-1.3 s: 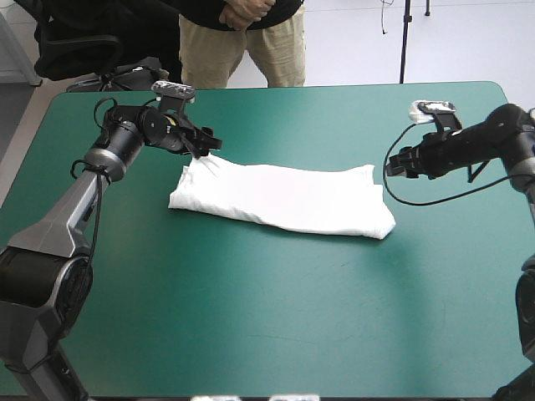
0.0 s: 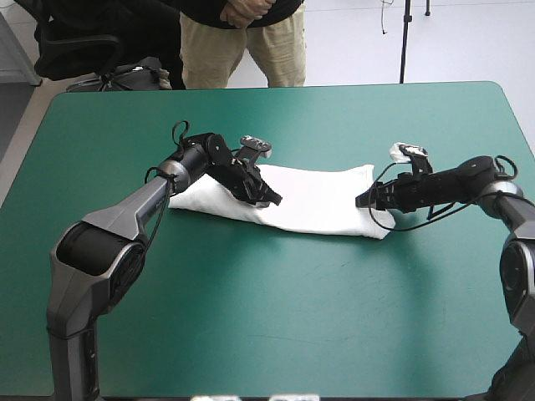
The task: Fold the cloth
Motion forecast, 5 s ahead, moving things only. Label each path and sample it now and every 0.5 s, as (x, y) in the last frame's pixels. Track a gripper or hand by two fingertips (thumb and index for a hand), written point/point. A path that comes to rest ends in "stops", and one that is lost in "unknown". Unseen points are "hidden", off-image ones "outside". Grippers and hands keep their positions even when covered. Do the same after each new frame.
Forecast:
white cloth: (283, 198) (283, 197) (283, 195) (263, 190) (242, 187) (233, 187) (230, 188) (229, 187) (229, 187) (230, 187) (283, 187)
left gripper: (280, 201)/(257, 200) (279, 197)/(256, 196) (279, 193)/(254, 192) (223, 179)/(203, 157) (139, 199)/(125, 146) (117, 213)/(102, 155) (125, 208)/(108, 157) stops
right gripper: (356, 203)/(363, 195) (356, 195)/(362, 188) (357, 187)/(361, 181) (307, 184)/(311, 178) (239, 181)/(243, 174) (194, 185)/(199, 178) (186, 177)/(190, 168) (232, 164)/(238, 151) (269, 193)/(280, 177) (270, 200)/(278, 191) (323, 189)/(327, 184)
hand on the left: (271, 2)/(270, 8) (270, 1)/(270, 8) (270, 1)/(269, 7) (270, 1)/(269, 6) (267, 1)/(266, 6) (265, 1)/(264, 6) (268, 1)/(267, 6) (282, 1)/(281, 6) (293, 1)/(291, 7) (284, 1)/(283, 8) (278, 3)/(276, 10)
hand on the right: (228, 6)/(222, 18) (228, 5)/(222, 17) (227, 4)/(222, 16) (227, 4)/(221, 15) (224, 3)/(218, 13) (221, 3)/(215, 13) (223, 3)/(217, 12) (237, 2)/(232, 9) (251, 1)/(246, 6) (241, 3)/(236, 12) (268, 18)/(265, 30)

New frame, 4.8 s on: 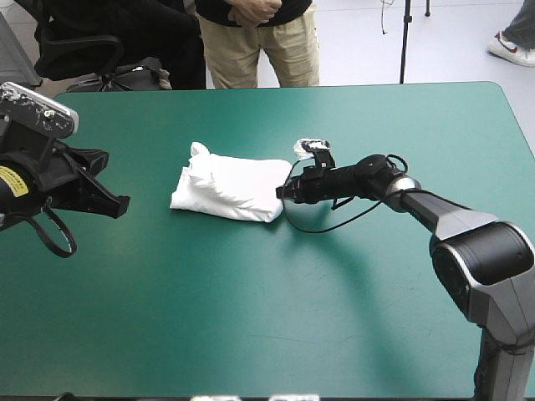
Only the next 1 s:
white cloth: (231, 185) (360, 189) (419, 209)
right gripper: (277, 194)/(280, 190) (392, 181)/(396, 177) (439, 192)/(443, 186)
hand on the right: (235, 7)/(229, 18) (317, 34)/(319, 48) outside

